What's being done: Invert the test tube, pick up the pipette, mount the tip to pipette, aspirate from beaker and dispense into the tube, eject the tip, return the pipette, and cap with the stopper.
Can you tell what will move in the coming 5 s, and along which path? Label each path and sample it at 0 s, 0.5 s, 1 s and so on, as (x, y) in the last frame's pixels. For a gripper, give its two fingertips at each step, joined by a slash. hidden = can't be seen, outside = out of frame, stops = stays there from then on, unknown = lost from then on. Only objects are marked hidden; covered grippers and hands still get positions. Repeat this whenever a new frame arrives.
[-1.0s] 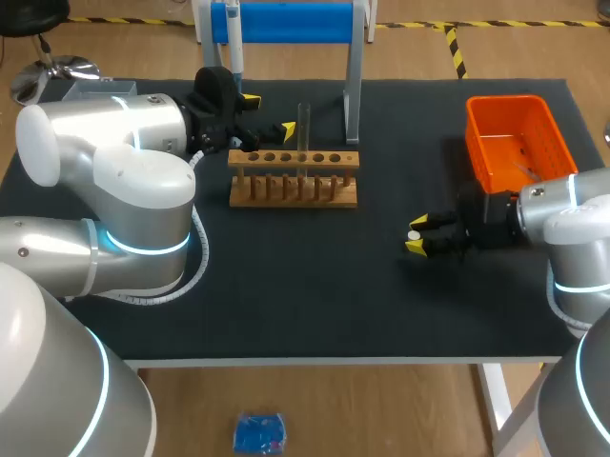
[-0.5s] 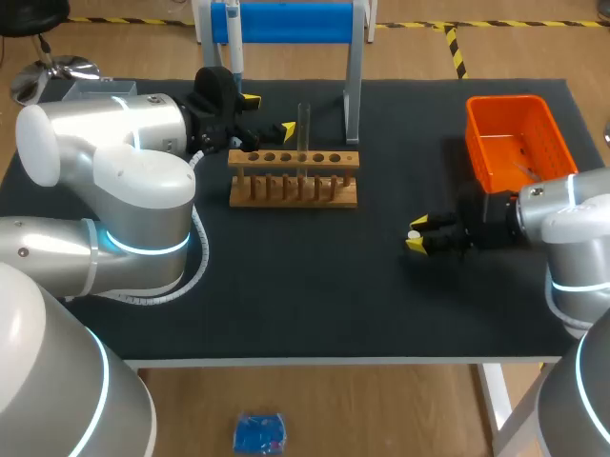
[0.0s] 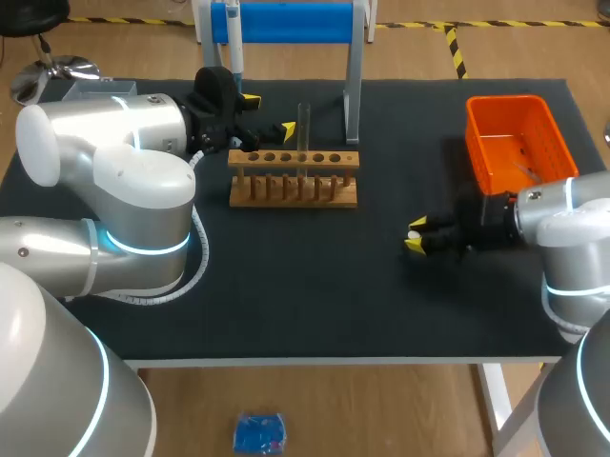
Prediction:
small white stopper: (414, 237) (413, 234) (411, 221) (402, 169) (387, 120) (347, 98) (320, 93) (307, 94) (303, 94) stops
robot's right gripper: (404, 244)/(407, 232) (405, 242)/(407, 235) (407, 232)/(409, 225) (405, 178)/(407, 171) (378, 124)/(380, 117) (337, 103)/(339, 96) (311, 100)/(313, 93) (300, 99)/(302, 92) (296, 102)/(298, 95) (293, 98)/(295, 91) (294, 102)/(295, 96)

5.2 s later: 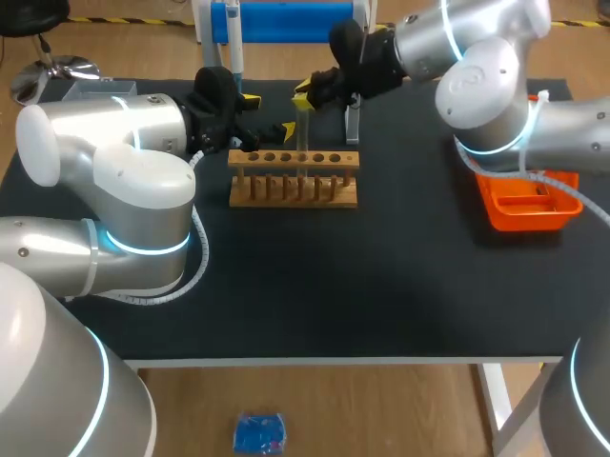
robot's right gripper: (292, 103)/(294, 97) (293, 102)/(294, 96) (294, 104)/(296, 98) (296, 111)/(300, 99) (301, 103)/(307, 70) (308, 100)/(307, 79) (301, 88)/(301, 88) (293, 91)/(293, 91) (291, 93)/(291, 93) stops

